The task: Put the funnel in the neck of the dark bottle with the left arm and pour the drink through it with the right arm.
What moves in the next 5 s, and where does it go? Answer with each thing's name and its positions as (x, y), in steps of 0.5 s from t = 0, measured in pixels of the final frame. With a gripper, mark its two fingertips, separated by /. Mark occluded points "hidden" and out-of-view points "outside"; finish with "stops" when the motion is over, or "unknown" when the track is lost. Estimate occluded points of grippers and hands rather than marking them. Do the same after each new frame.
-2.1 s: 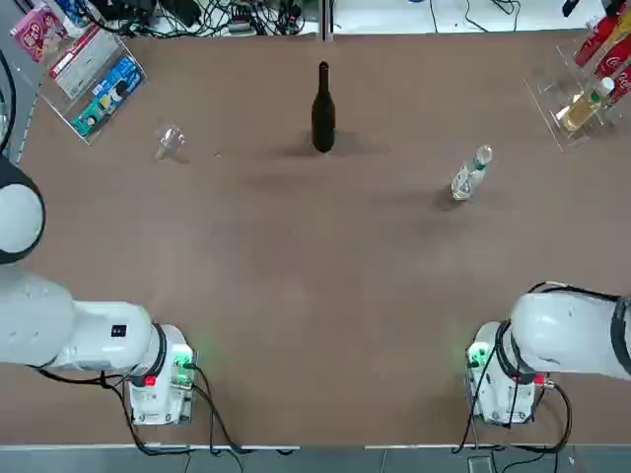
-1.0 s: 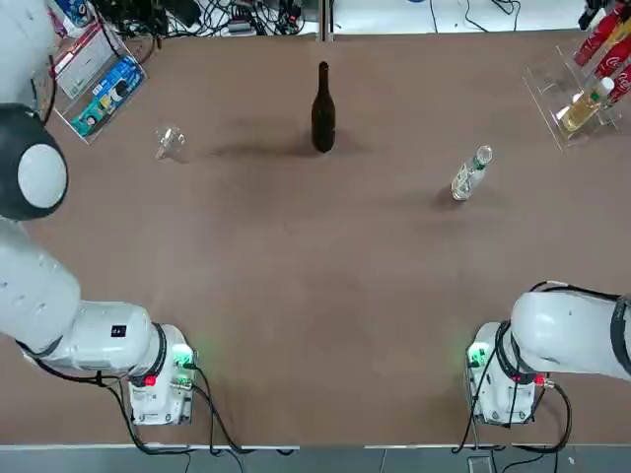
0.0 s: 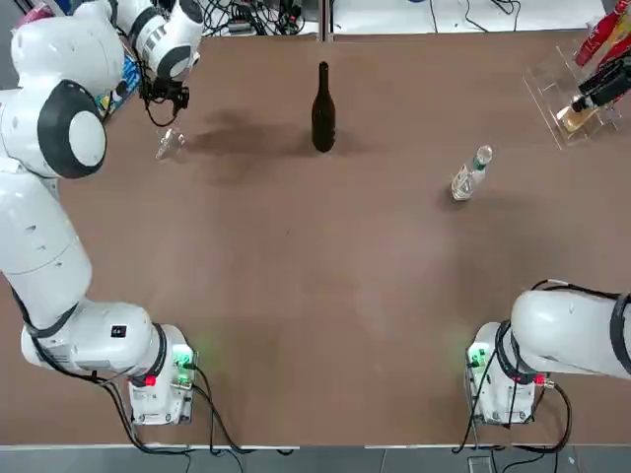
clear funnel: (171, 143) (171, 143) (171, 140) (189, 86) (225, 31) (274, 14) (312, 14) (322, 20) (323, 30) (324, 36) (322, 38)
left gripper: (181, 109)/(147, 106) (175, 132)/(154, 132) (171, 125)/(158, 125) (183, 74)/(172, 76) (216, 21)/(205, 23) (263, 7)/(254, 11) (298, 13)/(289, 17) (305, 21)/(296, 25) (308, 30)/(298, 33) (310, 38)/(301, 42) (309, 40)/(299, 45)
right gripper: (574, 108)/(580, 89) (539, 141)/(535, 112) (509, 174)/(504, 142) (494, 187)/(491, 154) (488, 190)/(488, 158) (483, 190)/(483, 158) (476, 188)/(476, 157) (470, 186)/(469, 158) (465, 185)/(467, 163) stops

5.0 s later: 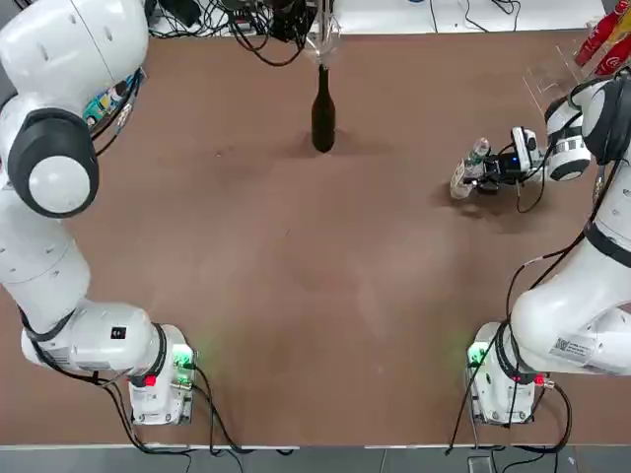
clear plastic bottle with green neck label: (468, 170) (475, 155) (495, 133) (516, 111) (517, 89) (503, 67) (488, 51) (469, 56) (443, 63) (415, 68) (395, 72)
left gripper: (309, 40)/(299, 45) (310, 35)/(298, 52) (312, 24)/(284, 44) (283, 13)/(266, 40) (273, 19)/(268, 48) (276, 32)/(277, 57) (283, 42)/(287, 66) (304, 42)/(304, 72) (318, 42)/(312, 74) (326, 43)/(318, 76) (331, 46)/(323, 77)
right gripper: (463, 181)/(466, 163) (470, 167)/(472, 149) (490, 147)/(491, 128) (511, 126)/(512, 107) (511, 102)/(513, 83) (496, 78)/(499, 61) (479, 59)/(483, 44) (459, 63)/(464, 48) (432, 74)/(437, 55) (403, 79)/(409, 60) (383, 82)/(389, 63)

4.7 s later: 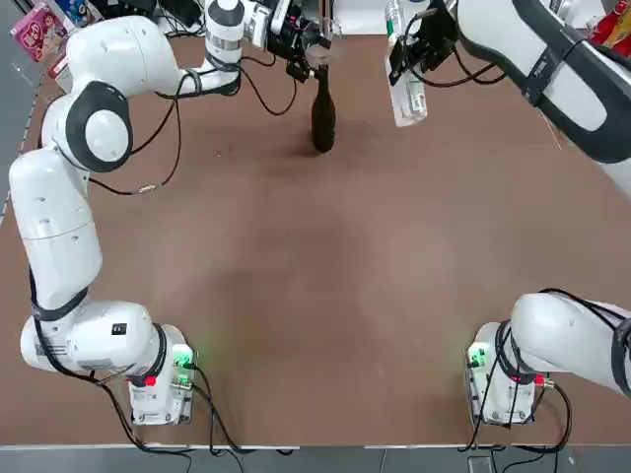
clear plastic bottle with green neck label: (404, 70) (389, 73) (375, 76) (363, 78) (351, 76) (343, 77) (342, 77) (340, 80) (335, 82) (329, 82) (325, 81)
right gripper: (391, 80)/(398, 61) (377, 84)/(384, 64) (363, 87)/(370, 67) (350, 87)/(358, 67) (338, 84)/(351, 67) (330, 85)/(351, 70) (329, 83)/(353, 71) (325, 84)/(352, 75) (320, 83)/(348, 79) (316, 81)/(343, 81) (312, 78)/(339, 81)

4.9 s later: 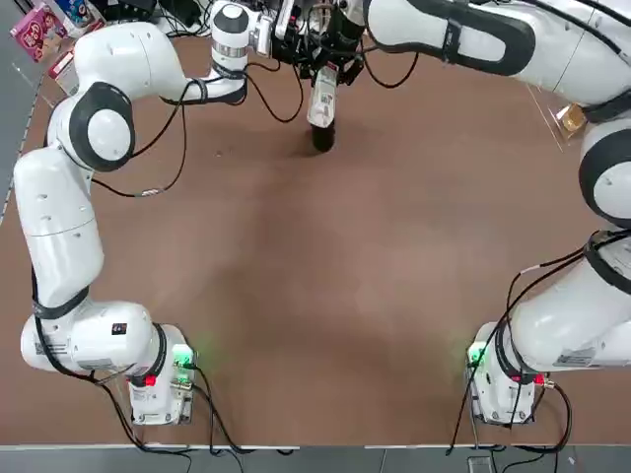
clear plastic bottle with green neck label: (325, 82) (322, 80) (326, 75) (344, 67) (361, 58) (401, 43) (455, 25) (500, 15) (508, 40) (505, 76) (489, 124)
left gripper: (330, 55)/(324, 73) (330, 55)/(324, 73) (330, 54)/(324, 74) (331, 51)/(322, 75) (331, 48)/(320, 77) (308, 43)/(298, 74) (270, 38)/(262, 69) (235, 31)/(229, 60) (211, 16)/(204, 38) (187, 6)/(179, 24) (168, 2)/(160, 20)
right gripper: (313, 79)/(340, 81) (308, 75)/(336, 80) (313, 70)/(341, 74) (331, 64)/(357, 62) (349, 58)/(374, 50) (388, 44)/(411, 34) (442, 26)/(462, 15) (487, 18)/(503, 6) (499, 51)/(506, 35) (498, 90)/(500, 72) (482, 136)/(483, 117)

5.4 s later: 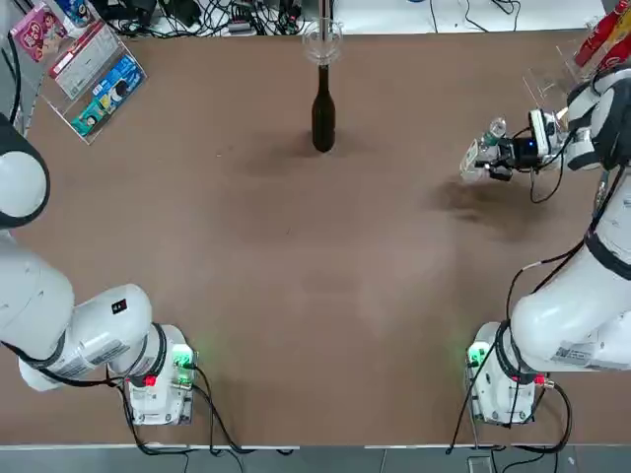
clear plastic bottle with green neck label: (481, 153) (482, 159) (481, 163) (479, 167) stops
right gripper: (475, 165)/(477, 146) (476, 171)/(478, 153) (475, 174)/(477, 155) (474, 177)/(476, 158) (473, 178)/(475, 159) (472, 179)/(474, 161) (474, 182)/(474, 157) (479, 185)/(478, 155) (488, 187)/(487, 157) (507, 189)/(502, 160) (531, 167)/(525, 139)

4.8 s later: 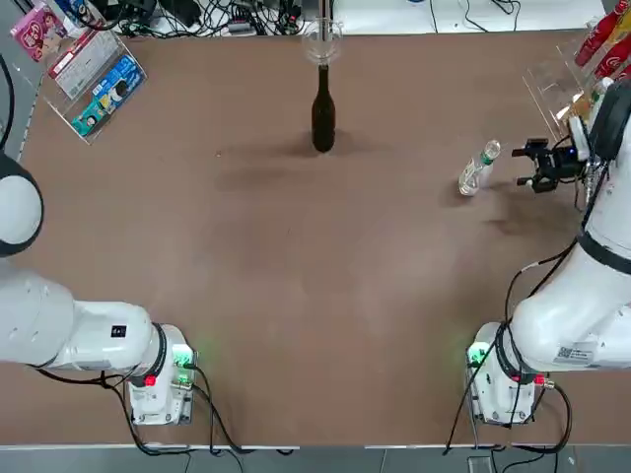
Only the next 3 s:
right gripper: (518, 182)/(512, 153) (550, 143)/(544, 119) (562, 110)/(555, 91) (573, 78)/(565, 63) (573, 50)/(576, 29) (574, 32)/(578, 15) (576, 29)/(579, 13)

